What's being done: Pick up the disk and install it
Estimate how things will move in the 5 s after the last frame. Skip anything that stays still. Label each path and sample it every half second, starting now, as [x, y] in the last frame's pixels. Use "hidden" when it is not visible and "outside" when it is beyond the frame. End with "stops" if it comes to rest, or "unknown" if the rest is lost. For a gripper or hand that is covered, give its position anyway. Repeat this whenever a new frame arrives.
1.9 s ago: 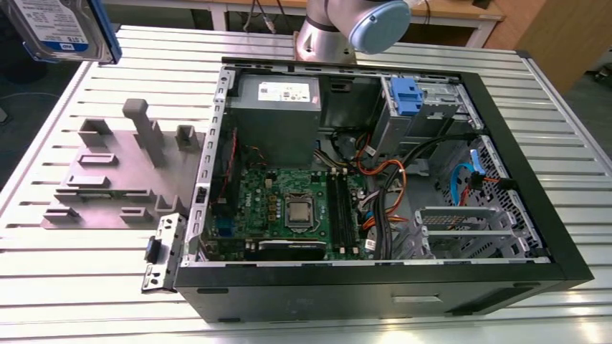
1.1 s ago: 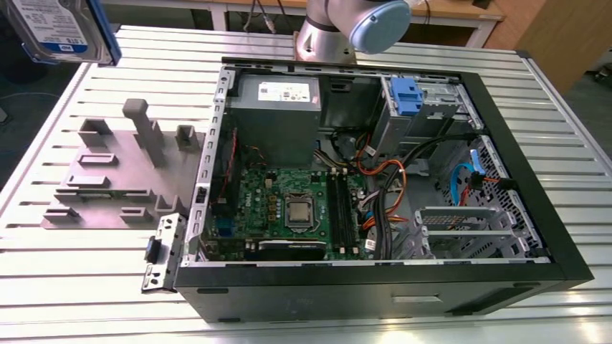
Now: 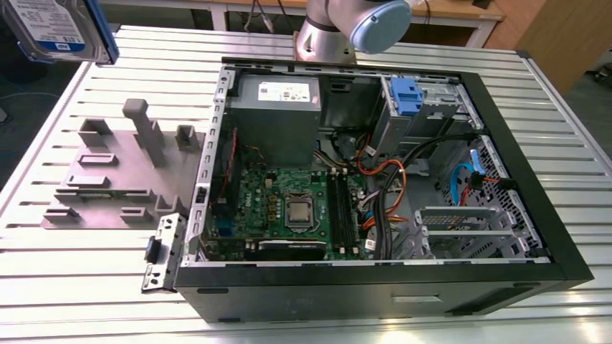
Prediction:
hard drive in blue caddy: [55, 23] [53, 18] [53, 13] [53, 13] [53, 14] [53, 16] [54, 18] [55, 19] [55, 20] [56, 20] [68, 21]

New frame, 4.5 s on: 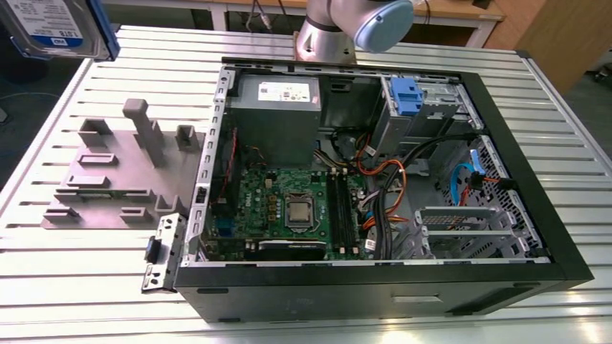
hard drive in blue caddy: [56, 20] [68, 21] [81, 22] [87, 23] [90, 25] [92, 26] [96, 26] [98, 26] [99, 26] stops

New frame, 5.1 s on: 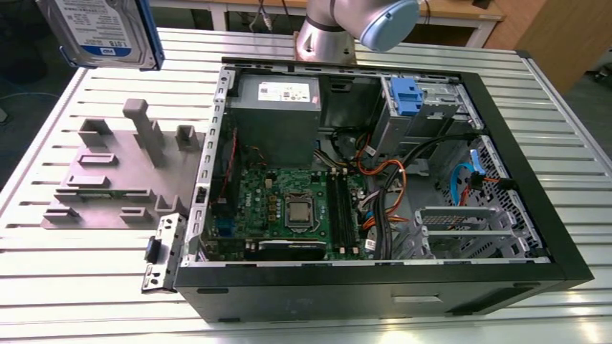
hard drive in blue caddy: [103, 26] [104, 26] [105, 26] [106, 26] [108, 26] [112, 26] [117, 26] [121, 27] [126, 27] stops

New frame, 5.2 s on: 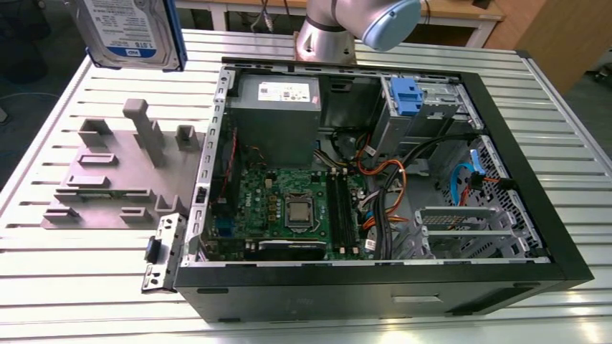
hard drive in blue caddy: [128, 27] [132, 27] [138, 27] [144, 28] [150, 28] [153, 28] [154, 28] [155, 28] [159, 28] [164, 28] [169, 28]

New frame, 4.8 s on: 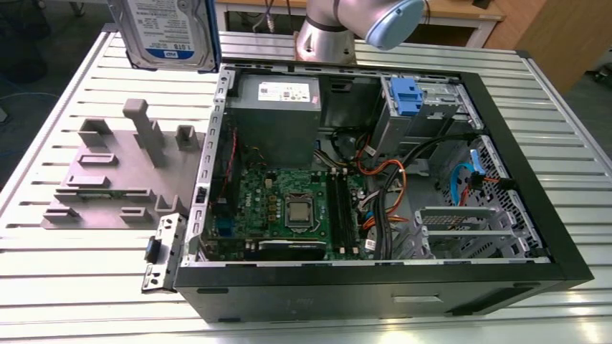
hard drive in blue caddy: [166, 28] [172, 28] [176, 28] [180, 28] [185, 28] [192, 28] [198, 28] [205, 28] [209, 28] stops

